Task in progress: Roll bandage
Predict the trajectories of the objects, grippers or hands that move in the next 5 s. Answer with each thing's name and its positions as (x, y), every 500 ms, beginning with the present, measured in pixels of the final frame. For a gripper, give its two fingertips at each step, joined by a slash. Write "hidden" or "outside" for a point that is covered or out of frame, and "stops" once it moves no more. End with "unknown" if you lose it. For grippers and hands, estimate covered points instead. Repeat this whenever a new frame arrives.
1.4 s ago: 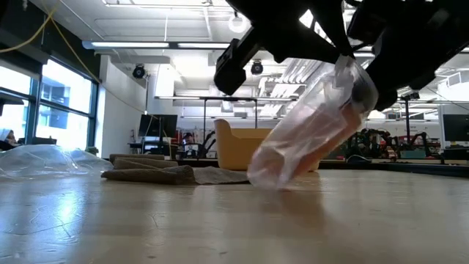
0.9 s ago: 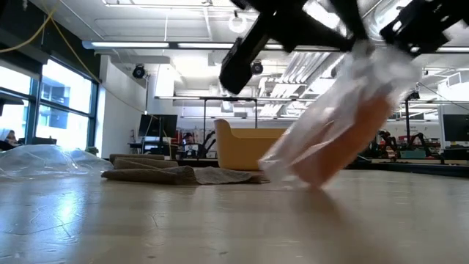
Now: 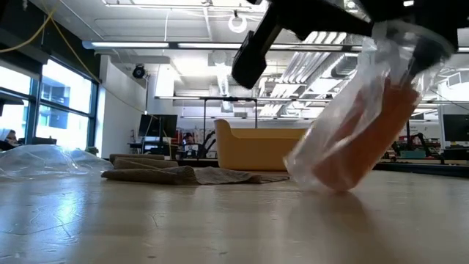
clear plastic zip bag: (369, 110) (393, 100) (416, 90) (428, 87) (433, 88) (432, 88) (447, 89) (446, 89) (427, 86) (408, 82) (404, 83)
orange bandage roll: (368, 136) (404, 125) (440, 113) (457, 109) (461, 111) (460, 111) (466, 110) (466, 110) (444, 107) (423, 104) (420, 105)
robot's left gripper: (390, 30)/(390, 30) (381, 24)/outside outside (360, 0)/outside outside outside (372, 7)/outside (367, 4)/outside (392, 26)/outside outside outside
robot's right gripper: outside/(413, 72) (437, 60)/(436, 60) (461, 17)/(461, 17) (468, 16)/(468, 16) outside outside outside outside outside outside/(466, 24) outside

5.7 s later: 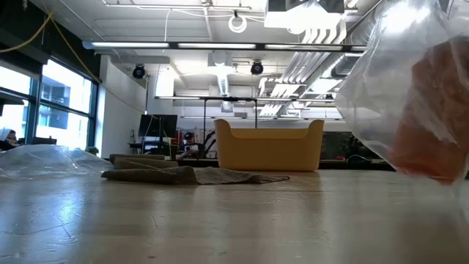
clear plastic zip bag: (414, 89) (390, 87) (403, 87) (415, 90) (426, 93) (434, 95) (372, 89) (316, 93) (294, 107) (283, 117) (294, 119)
orange bandage roll: (435, 111) (415, 111) (420, 117) (432, 120) (444, 123) (450, 127) (389, 113) (329, 108) (297, 116) (282, 122) (295, 122)
robot's left gripper: outside outside outside outside outside outside outside (186, 23)/(195, 23) (180, 44)/(190, 42) (202, 22)/(211, 20) (198, 4)/(207, 1)
robot's right gripper: outside outside (457, 52)/(457, 52) outside outside outside/(459, 4) (420, 66)/(418, 66) (288, 41)/(288, 41) (279, 98)/(279, 98) (296, 91)/(296, 91) (309, 102)/(309, 102)

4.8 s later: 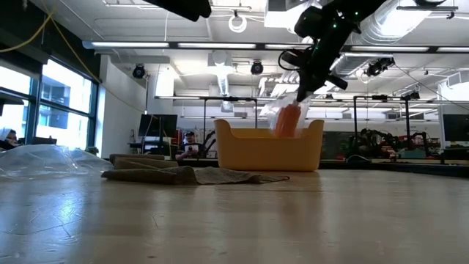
clear plastic zip bag: (287, 119) (305, 120) (308, 126) (310, 132) stops
orange bandage roll: (287, 122) (306, 122) (307, 129) (309, 136) stops
robot's left gripper: (199, 15)/(208, 13) outside outside outside (180, 53)/(187, 54) (122, 115)/(133, 115) (119, 154)/(131, 154) (129, 158)/(137, 158) (164, 114)/(164, 114) (182, 50)/(182, 50) (151, 126)/(154, 125)
robot's right gripper: (299, 100)/(299, 100) (312, 103)/(312, 103) (324, 107)/(328, 108) (315, 77)/(325, 78) (329, 54)/(322, 64) (362, 70)/(342, 78) (354, 58)/(336, 68) (354, 58)/(336, 69) (392, 60)/(366, 73) (326, 97)/(313, 103) (314, 125)/(301, 127)

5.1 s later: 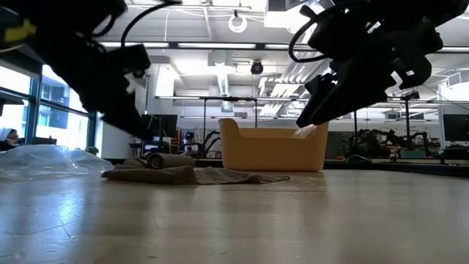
brown elastic bandage: (180, 172) (182, 172) (184, 172) (189, 171) (198, 167) (204, 158) (215, 157) (227, 159) (239, 161) (241, 162) (243, 163)
robot's left gripper: (151, 138)/(153, 139) (157, 161)/(160, 170) (159, 158)/(163, 165) (164, 156)/(169, 161) (177, 146)/(177, 146) (205, 74)/(205, 74) (208, 71)/(208, 71) (213, 128)/(213, 128) (201, 156)/(201, 156) (215, 134)/(215, 134) (240, 163)/(240, 163)
robot's right gripper: (313, 122)/(300, 124) (314, 123)/(301, 125) (316, 124)/(303, 127) (316, 125)/(303, 127) (318, 128)/(305, 130) (327, 127)/(313, 130) (306, 136)/(300, 137) (292, 127)/(286, 129) (329, 151)/(310, 152) (299, 148)/(295, 144) (295, 150)/(295, 147)

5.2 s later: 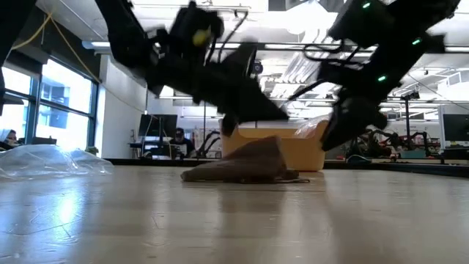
brown elastic bandage: (243, 163) (235, 166) (227, 169) (223, 169) (221, 168) (221, 166) (207, 141) (224, 116) (251, 115) (282, 144) (313, 174)
robot's left gripper: (288, 119)/(288, 119) (249, 169)/(249, 169) (163, 125)/(163, 125) (195, 122)/(195, 122) (198, 170)/(198, 170) (209, 166)/(209, 166) (198, 113)/(198, 113) (194, 81)/(196, 81) (219, 23)/(222, 15) (230, 33)/(239, 32) (252, 75)/(262, 70)
robot's right gripper: (324, 148)/(323, 141) (296, 134)/(297, 136) (307, 142)/(299, 144) (290, 159)/(286, 155) (274, 174)/(269, 169) (269, 162)/(263, 157) (258, 146)/(258, 146) (307, 97)/(307, 97) (310, 79)/(310, 79) (300, 57)/(300, 57) (282, 89)/(282, 89)

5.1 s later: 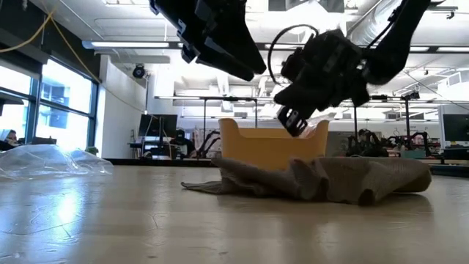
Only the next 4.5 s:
brown elastic bandage: (319, 180) (319, 180) (322, 180) (319, 128) (264, 60) (275, 132) (256, 148) (252, 139) (251, 123) (251, 106)
robot's left gripper: (253, 77)/(263, 72) (263, 145)/(265, 140) (252, 181)/(248, 191) (268, 86)/(269, 85) outside (244, 80)/(244, 80) (229, 127)/(229, 127) (215, 131)/(216, 131) (173, 132)/(174, 132) (170, 154)/(170, 154)
robot's right gripper: (278, 98)/(278, 98) (362, 134)/(362, 134) (384, 137)/(384, 137) (426, 150)/(426, 150) (432, 164)/(427, 164) (422, 135)/(417, 136) (334, 109)/(326, 110) (283, 171)/(276, 163) (296, 156)/(294, 155) (327, 46)/(326, 48)

